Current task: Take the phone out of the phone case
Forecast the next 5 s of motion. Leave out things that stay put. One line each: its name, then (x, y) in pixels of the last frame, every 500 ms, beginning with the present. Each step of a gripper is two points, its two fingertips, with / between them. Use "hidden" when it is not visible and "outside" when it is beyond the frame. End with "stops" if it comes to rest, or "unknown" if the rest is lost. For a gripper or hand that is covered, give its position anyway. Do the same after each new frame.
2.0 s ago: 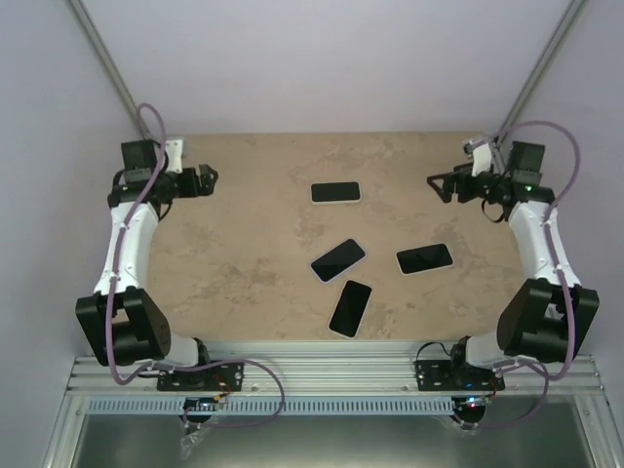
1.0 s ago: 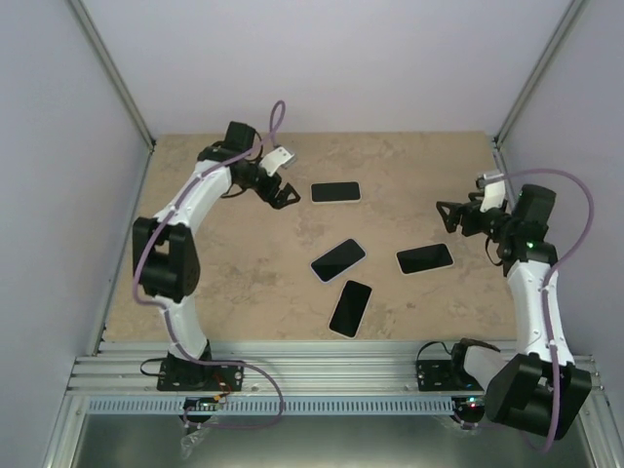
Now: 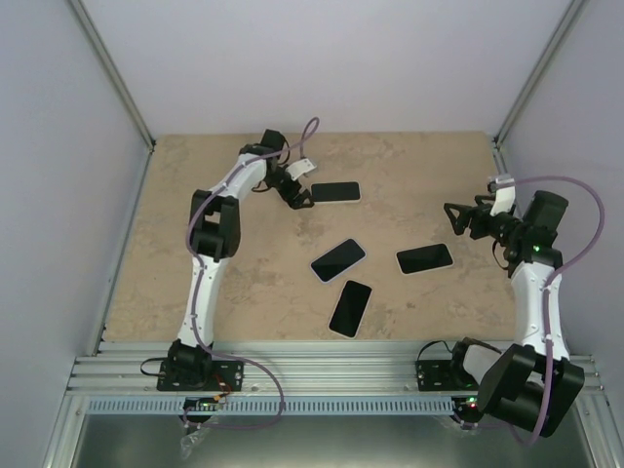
black phone in cream case: (335, 192) (340, 194) (343, 197) (340, 202) (338, 202) (338, 202) (341, 202) (345, 204) (326, 212) (299, 221) (286, 226)
robot's left gripper: (299, 187)/(312, 206) (320, 186)/(328, 211) (330, 188)/(334, 213) (319, 198)/(324, 219) (267, 217)/(280, 236) (290, 195)/(303, 217) (316, 195)/(325, 219) (330, 198)/(335, 220) (323, 201)/(330, 221) (287, 213)/(300, 232) (269, 225)/(285, 242)
robot's right gripper: (446, 205)/(476, 198) (447, 206)/(477, 199) (448, 206)/(477, 199) (446, 205)/(474, 196) (437, 193)/(464, 179) (437, 194)/(465, 178) (437, 196)/(465, 181) (437, 196)/(466, 181) (434, 196)/(461, 184) (414, 188)/(437, 175) (399, 170)/(419, 162)

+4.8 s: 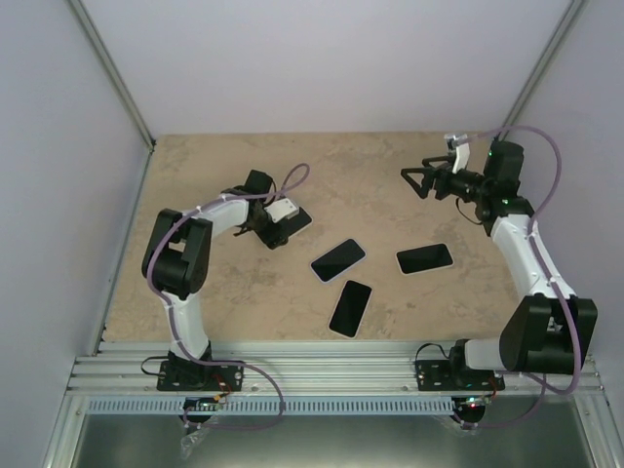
black phone in cream case: (287, 226) (286, 227) (285, 227) (282, 231) (289, 191) (295, 186) (300, 184) (301, 185) (321, 182) (341, 186) (348, 200)
robot's left gripper: (269, 225)/(284, 243) (269, 225)/(285, 243) (270, 225)/(285, 241) (266, 230)/(285, 244) (270, 199)/(294, 212) (280, 195)/(304, 210) (283, 191)/(307, 206) (285, 192)/(309, 206) (288, 189)/(313, 213) (285, 213)/(305, 238) (294, 220)/(306, 242)
robot's right gripper: (402, 172)/(423, 162) (398, 169)/(417, 164) (390, 168)/(407, 168) (381, 168)/(396, 178) (343, 172)/(359, 181) (307, 170)/(326, 175) (302, 179)/(313, 183) (305, 180)/(307, 181) (326, 180)/(328, 181) (350, 174)/(351, 173) (355, 194)/(355, 192)

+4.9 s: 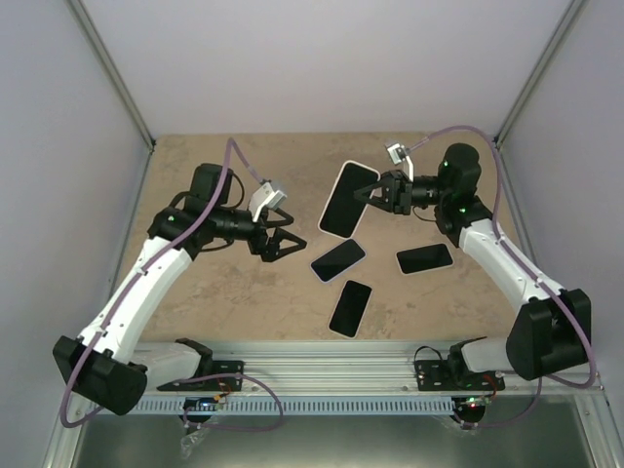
black phone in cream case: (348, 200) (345, 197) (342, 194) (341, 190) (341, 185) (338, 196) (329, 237) (325, 257) (327, 263) (328, 226) (329, 174)
robot's left gripper: (293, 221)/(305, 244) (300, 217)/(311, 235) (303, 216)/(312, 232) (318, 200)/(321, 207) (324, 188)/(326, 190) (327, 195)/(328, 197) (314, 236)/(315, 239) (310, 258)/(310, 262) (315, 264)/(315, 268) (304, 203)/(310, 228) (298, 167)/(297, 180)
robot's right gripper: (355, 194)/(354, 192) (352, 195)/(352, 193) (350, 194)/(350, 193) (347, 178)/(346, 178) (348, 175)/(347, 175) (354, 176)/(352, 174) (370, 203)/(375, 177) (354, 266)/(353, 242) (344, 266)/(344, 263) (345, 230)/(345, 227) (348, 177)/(347, 175)

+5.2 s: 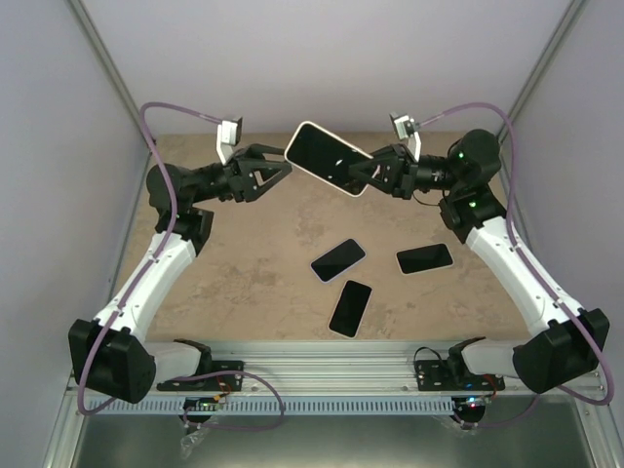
black phone in cream case: (329, 158) (329, 156) (329, 156) (332, 201) (334, 242) (333, 254) (333, 247) (330, 218) (333, 181) (333, 177) (332, 174)
robot's left gripper: (294, 155)/(290, 167) (298, 150)/(292, 157) (301, 149)/(300, 150) (310, 185)/(310, 187) (322, 228)/(322, 231) (324, 235)/(324, 238) (325, 231)/(325, 234) (309, 201)/(312, 224) (294, 205)/(296, 229) (292, 206)/(293, 227) (297, 200)/(298, 214)
robot's right gripper: (350, 168)/(350, 166) (349, 166)/(348, 164) (347, 166)/(347, 164) (354, 192)/(354, 175) (345, 228)/(344, 212) (338, 244)/(338, 235) (336, 244)/(336, 241) (335, 204)/(335, 202) (341, 171)/(341, 169) (342, 167)/(341, 166) (340, 164)/(339, 162)

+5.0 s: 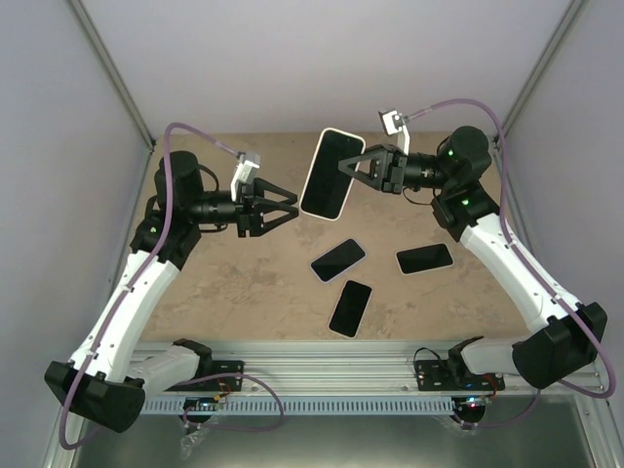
robot's left gripper: (297, 200)/(298, 213) (299, 199)/(300, 207) (300, 198)/(301, 200) (300, 197)/(302, 203) (303, 202)/(303, 207) (302, 201)/(303, 207) (301, 200)/(301, 207) (300, 202)/(301, 207) (300, 200)/(301, 204) stops

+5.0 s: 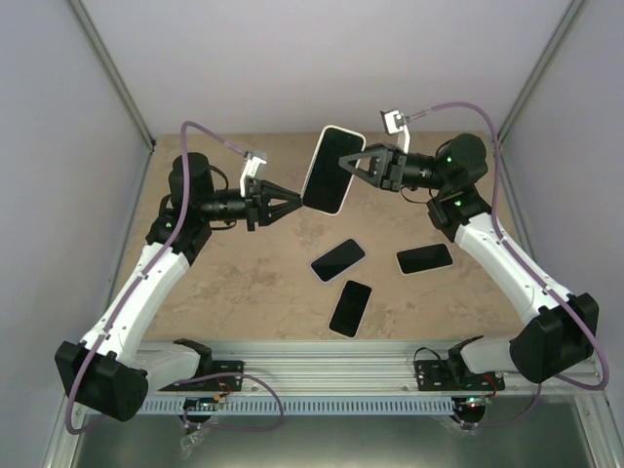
black phone in cream case: (332, 170) (328, 173) (325, 184) (325, 196) (324, 208) (323, 217) (323, 221) (323, 225) (325, 226) (325, 223) (323, 209)
robot's left gripper: (302, 199)/(303, 202) (303, 200)/(303, 203) (303, 207)/(303, 210) (304, 215)/(305, 219) (301, 214)/(304, 219) (304, 213)/(306, 218) (308, 220)/(308, 222) (309, 226)/(309, 228) (317, 229)/(317, 231) (318, 227)/(318, 229) (313, 209)/(313, 210)
robot's right gripper: (339, 161)/(338, 160) (334, 164)/(333, 163) (330, 178)/(329, 176) (329, 192)/(328, 189) (328, 205)/(327, 202) (328, 214)/(328, 211) (328, 216)/(327, 213) (327, 217)/(326, 215) (329, 219)/(328, 217) (330, 216)/(329, 214) (339, 190)/(337, 177)

